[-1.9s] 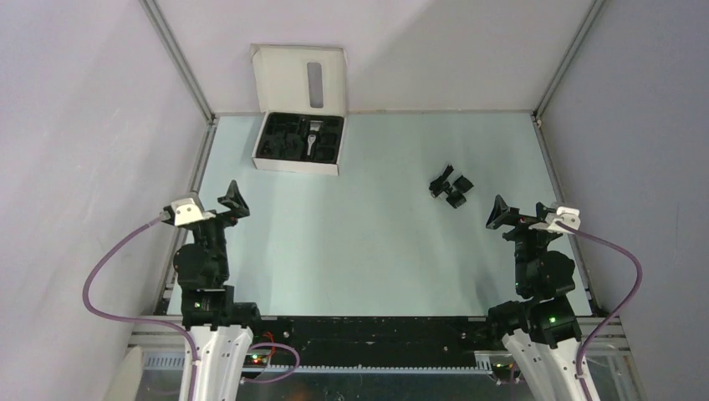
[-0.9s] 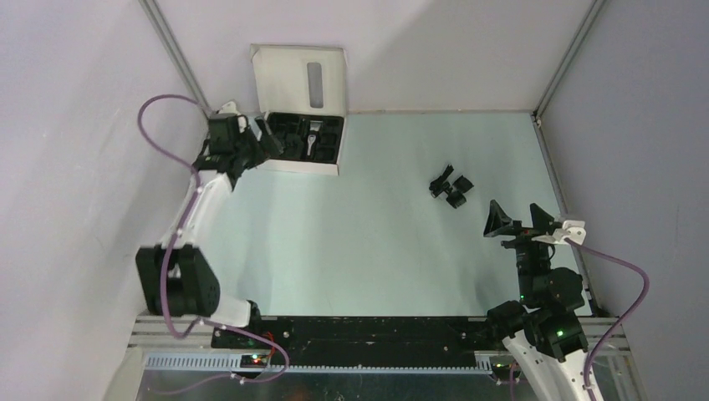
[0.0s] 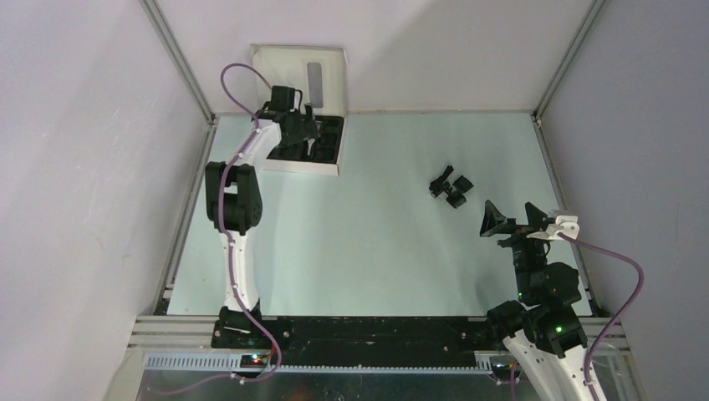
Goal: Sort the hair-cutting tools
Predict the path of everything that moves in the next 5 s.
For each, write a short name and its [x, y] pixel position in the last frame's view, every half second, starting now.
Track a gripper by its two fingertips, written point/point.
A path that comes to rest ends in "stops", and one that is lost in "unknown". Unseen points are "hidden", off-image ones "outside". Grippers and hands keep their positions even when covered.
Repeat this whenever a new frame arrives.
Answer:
open white hair clipper kit box: [299, 111] [299, 112] [301, 131] [306, 161] [317, 195] [322, 211] [323, 219] stops
robot's left gripper: [290, 143]/[316, 136] [296, 157]/[320, 147] [305, 178]/[330, 167] [327, 212]/[354, 206] [350, 246]/[378, 248] [348, 276]/[375, 286] [338, 256]/[366, 263] [265, 222]/[294, 210] [212, 210]/[246, 195] [210, 197]/[246, 184] [210, 202]/[246, 189]
robot's right gripper: [488, 200]/[525, 201] [487, 200]/[524, 201] [489, 200]/[526, 202] [492, 201]/[529, 202] [492, 201]/[529, 202] [488, 200]/[525, 202] [476, 199]/[512, 199] [446, 194]/[478, 197] [437, 181]/[467, 186] [445, 189]/[466, 194] [442, 191]/[456, 193]

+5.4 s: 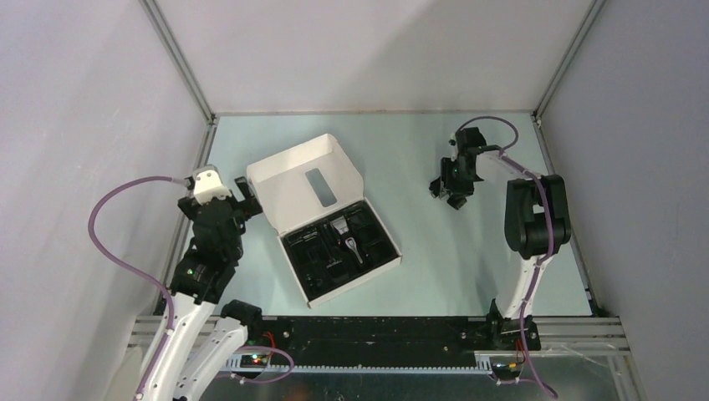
robot's left gripper: [211, 201]/[247, 188] [213, 200]/[248, 188] [225, 197]/[261, 189] [262, 188]/[295, 190] [316, 187]/[337, 192] [340, 208]/[349, 210] [346, 207]/[351, 208] [350, 208]/[350, 208] [348, 200]/[348, 200] [331, 184]/[331, 184] [324, 172]/[324, 172]
robot's right gripper: [441, 196]/[454, 197] [443, 198]/[446, 198] [430, 199]/[430, 199] [393, 203]/[393, 203] [369, 213]/[369, 213] [363, 214]/[363, 214] [362, 215]/[362, 215] [363, 215]/[363, 215] [361, 211]/[379, 187] [380, 172]/[402, 165] [358, 160]/[368, 161]

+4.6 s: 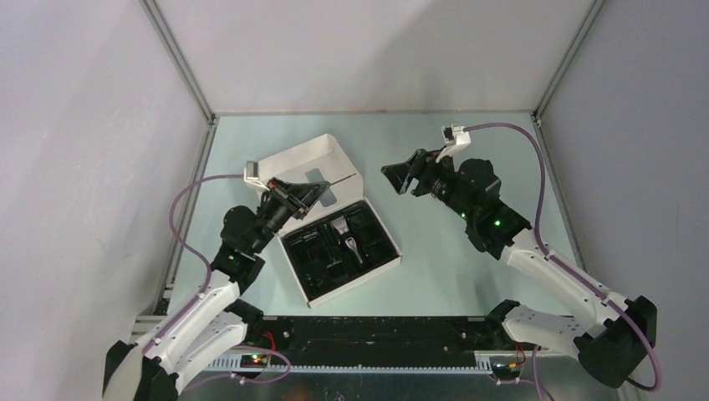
thin black cleaning brush: [341, 179] [343, 171] [344, 165] [345, 165] [346, 165] [346, 165] [351, 173] [361, 195] [371, 209] [377, 213] [379, 214]
robot's left gripper: [328, 182]/[328, 182] [326, 172]/[326, 172] [330, 169]/[330, 169] [332, 169]/[332, 169] [333, 171]/[333, 171] [334, 171]/[334, 171] [329, 183]/[326, 177] [288, 211]/[305, 194] [284, 250]/[307, 231] [281, 251]/[306, 233] [278, 259]/[303, 241]
robot's right gripper: [382, 168]/[401, 164] [354, 161]/[363, 162] [351, 157]/[357, 158] [351, 156]/[355, 156] [352, 155]/[355, 155] [352, 156]/[353, 156] [357, 159]/[359, 159] [366, 186]/[369, 186] [374, 202]/[377, 201] stops

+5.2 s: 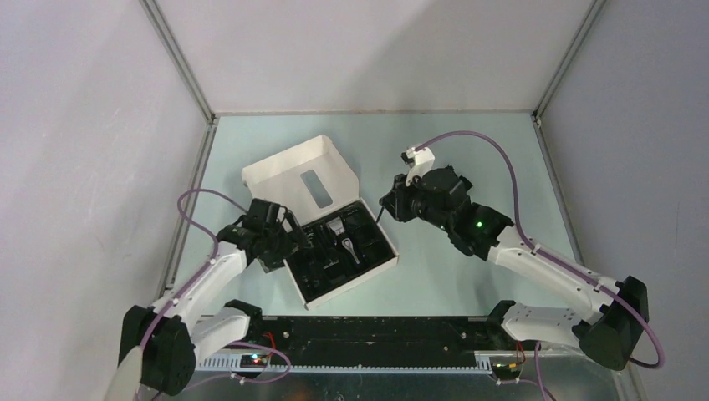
open white hair clipper kit box: [320, 220] [343, 211] [367, 202] stops
thin black cleaning brush: [380, 214] hidden hidden hidden hidden [368, 258] [367, 255] [367, 255] [367, 257] hidden hidden
robot's left gripper: [285, 263]/[310, 245] [308, 242]/[331, 224] [332, 240]/[354, 223] [271, 206]/[299, 190] [195, 207]/[228, 186] [192, 206]/[225, 185] [193, 206]/[226, 185] [194, 205]/[227, 185] stops
robot's right gripper: [383, 199]/[385, 198] [388, 199]/[390, 198] [380, 211]/[382, 210] [363, 230]/[365, 228] [363, 245]/[365, 243] [362, 247]/[364, 245] [361, 240]/[363, 238] [361, 242]/[363, 240] [360, 245]/[363, 243] [357, 247]/[366, 241] [364, 242]/[368, 239]

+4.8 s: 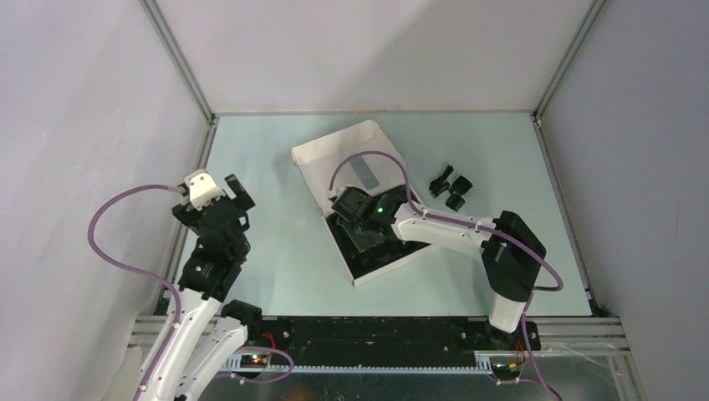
robot's right gripper: [361, 243]/[365, 240] [363, 242]/[367, 240] [364, 243]/[367, 241] [364, 245]/[367, 244] [363, 247]/[369, 242] [363, 248]/[370, 242] [367, 254]/[374, 248] [368, 261]/[376, 254] [405, 230]/[420, 225] [431, 236]/[446, 236] [430, 230]/[437, 230]

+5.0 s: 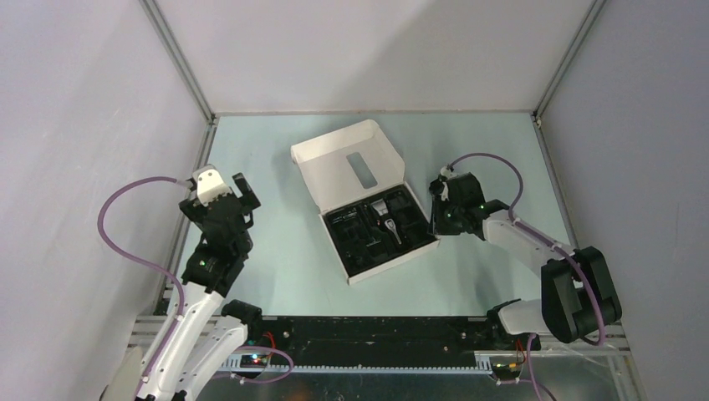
robot's right gripper: [428, 230]/[435, 230] [423, 203]/[439, 205] [437, 195]/[453, 201] [449, 187]/[458, 194] [449, 187]/[454, 191] [449, 191]/[452, 193] [444, 179]/[447, 180] [386, 200]/[390, 199] [344, 232]/[347, 229] [343, 241]/[346, 239] [344, 246]/[347, 244]

